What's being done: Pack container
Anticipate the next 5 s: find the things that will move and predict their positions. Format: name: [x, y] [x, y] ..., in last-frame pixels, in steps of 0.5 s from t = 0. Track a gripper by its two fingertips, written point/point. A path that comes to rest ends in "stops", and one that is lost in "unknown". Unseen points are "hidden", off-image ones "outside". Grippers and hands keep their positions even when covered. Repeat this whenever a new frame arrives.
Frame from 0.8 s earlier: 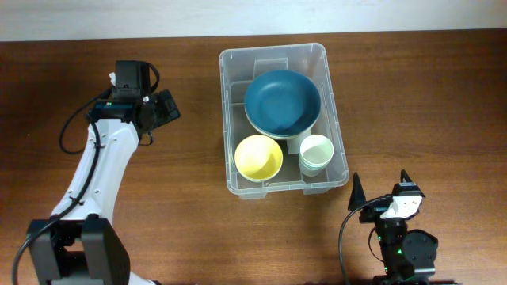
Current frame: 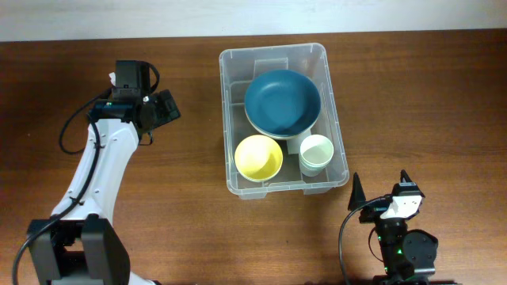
robot's left gripper: [131, 124]/[168, 108] [132, 124]/[169, 108] [118, 77]/[161, 64] [64, 180]/[126, 171] [100, 183]/[151, 177] [119, 173]/[164, 169] [123, 179]/[168, 177] stops

